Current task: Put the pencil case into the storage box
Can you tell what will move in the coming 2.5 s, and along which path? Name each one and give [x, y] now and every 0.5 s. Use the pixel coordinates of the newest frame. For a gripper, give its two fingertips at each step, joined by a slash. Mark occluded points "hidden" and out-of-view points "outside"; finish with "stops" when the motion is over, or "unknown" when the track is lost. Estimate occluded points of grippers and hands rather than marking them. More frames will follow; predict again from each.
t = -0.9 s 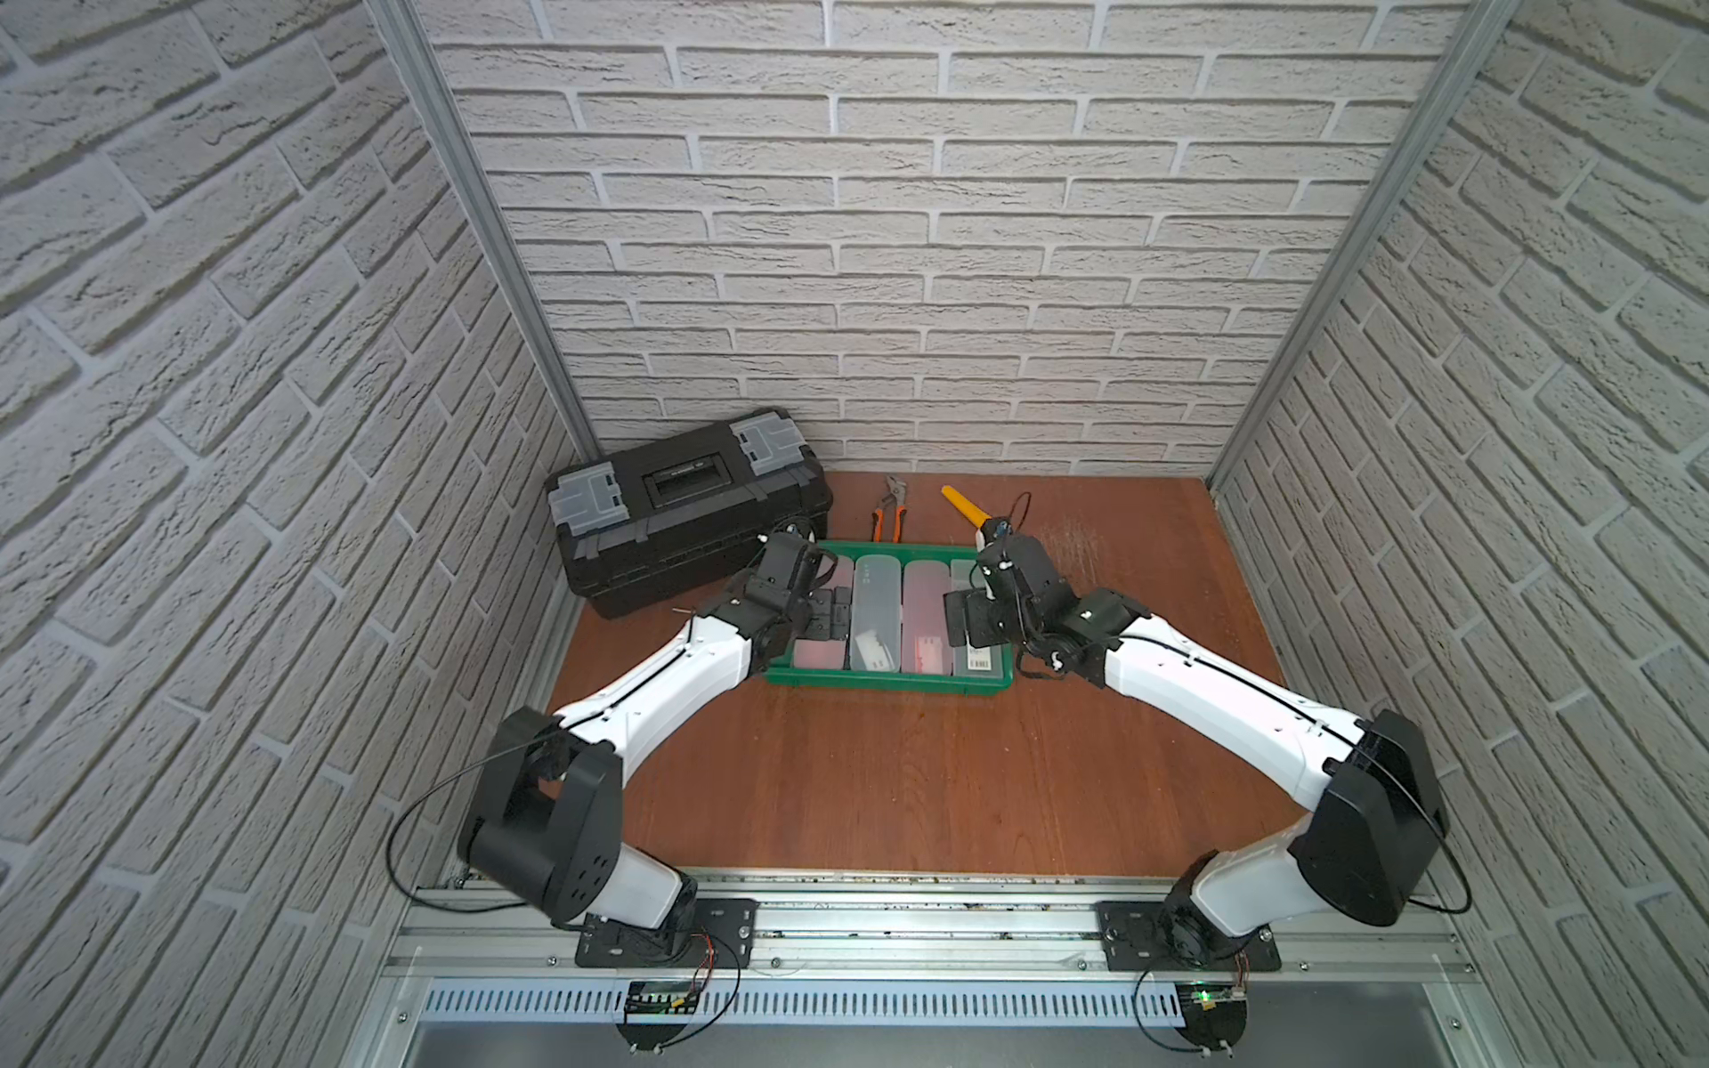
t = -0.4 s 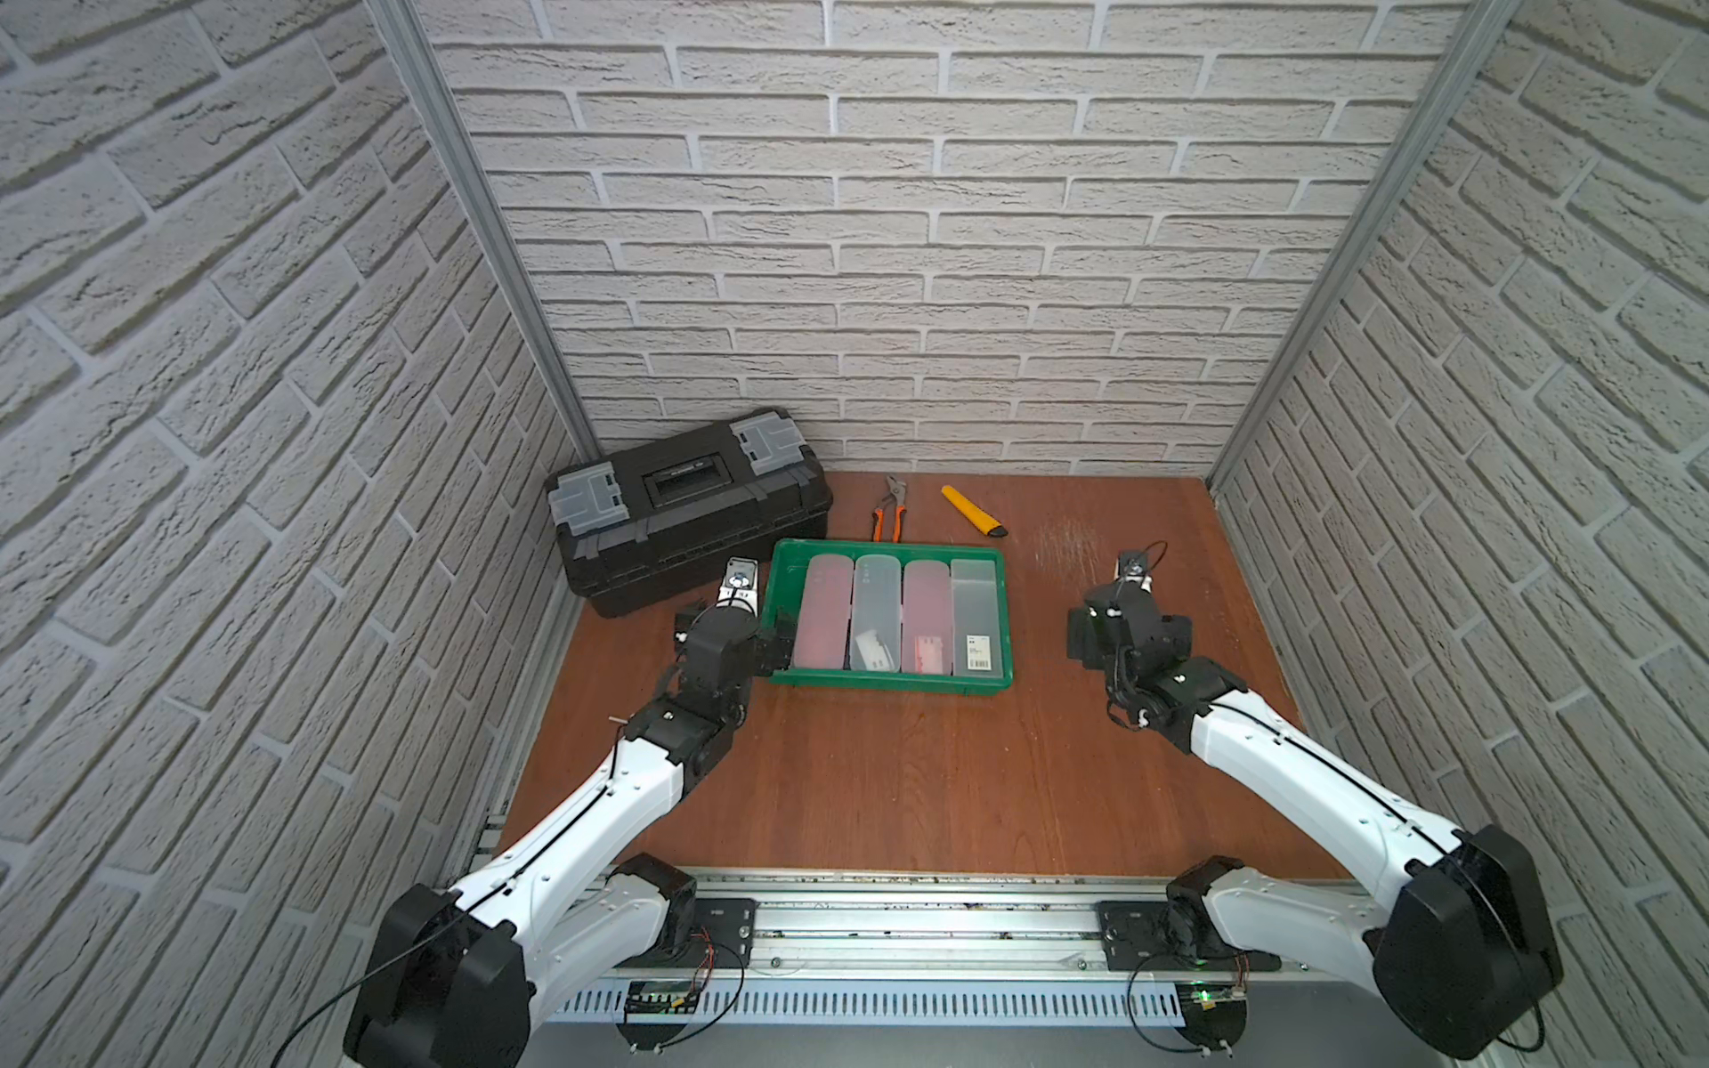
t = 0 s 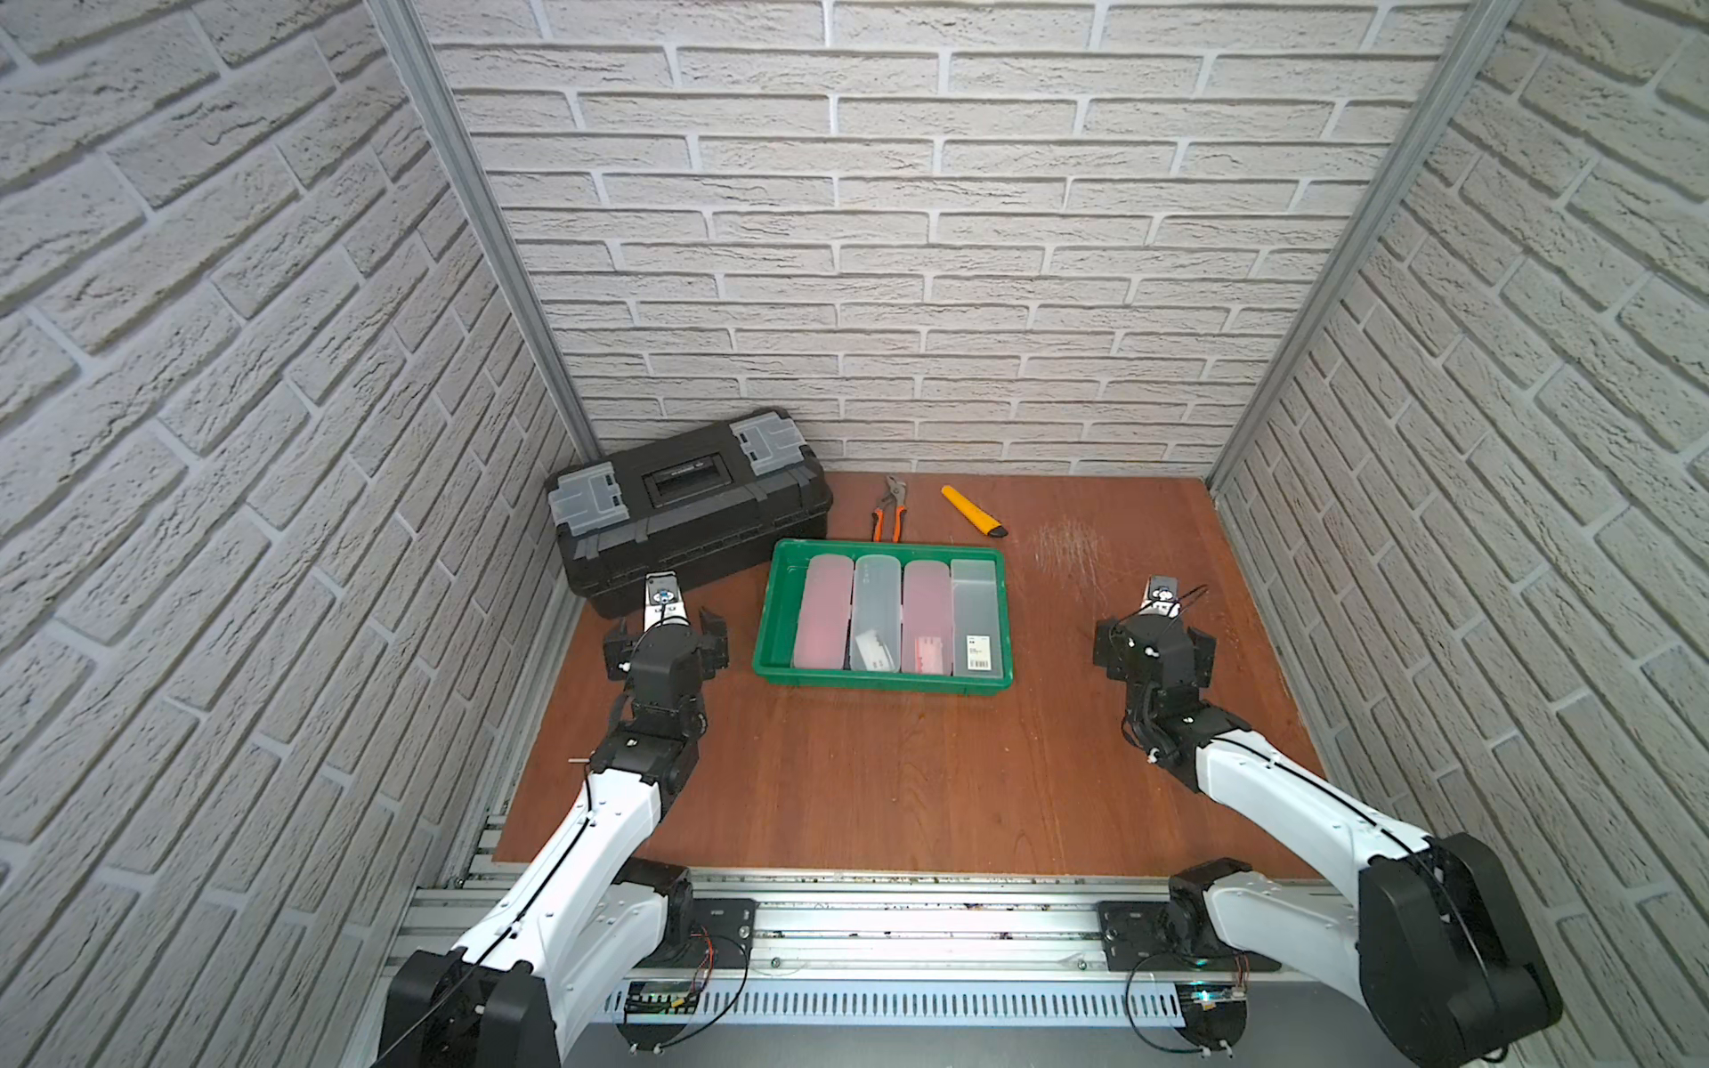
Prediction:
robot's left gripper: [624, 622]/[698, 612] [602, 659]/[670, 640] [626, 629]/[692, 620] stops
robot's right gripper: [1113, 620]/[1181, 629] [1115, 625]/[1180, 634] [1088, 623]/[1149, 623] stops

